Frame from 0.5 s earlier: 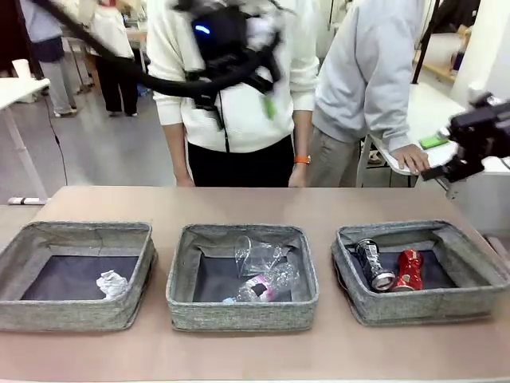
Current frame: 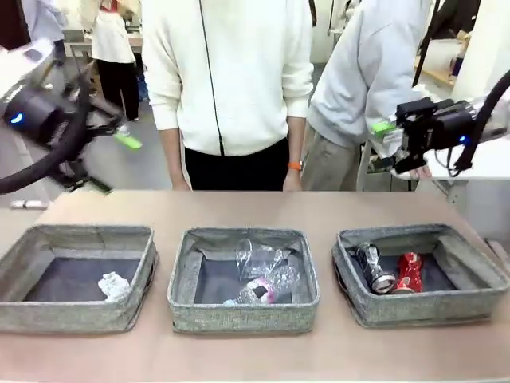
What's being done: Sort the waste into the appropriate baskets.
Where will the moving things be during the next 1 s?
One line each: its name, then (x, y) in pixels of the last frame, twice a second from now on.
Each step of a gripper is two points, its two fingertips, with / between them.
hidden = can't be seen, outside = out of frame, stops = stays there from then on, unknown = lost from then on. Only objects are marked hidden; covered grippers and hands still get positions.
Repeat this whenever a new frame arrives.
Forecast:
robot's left gripper: (129, 152)/(106, 192) (52, 169)/(58, 219) (60, 171)/(63, 219)
robot's right gripper: (374, 161)/(374, 125) (422, 157)/(426, 115) (410, 157)/(413, 115)

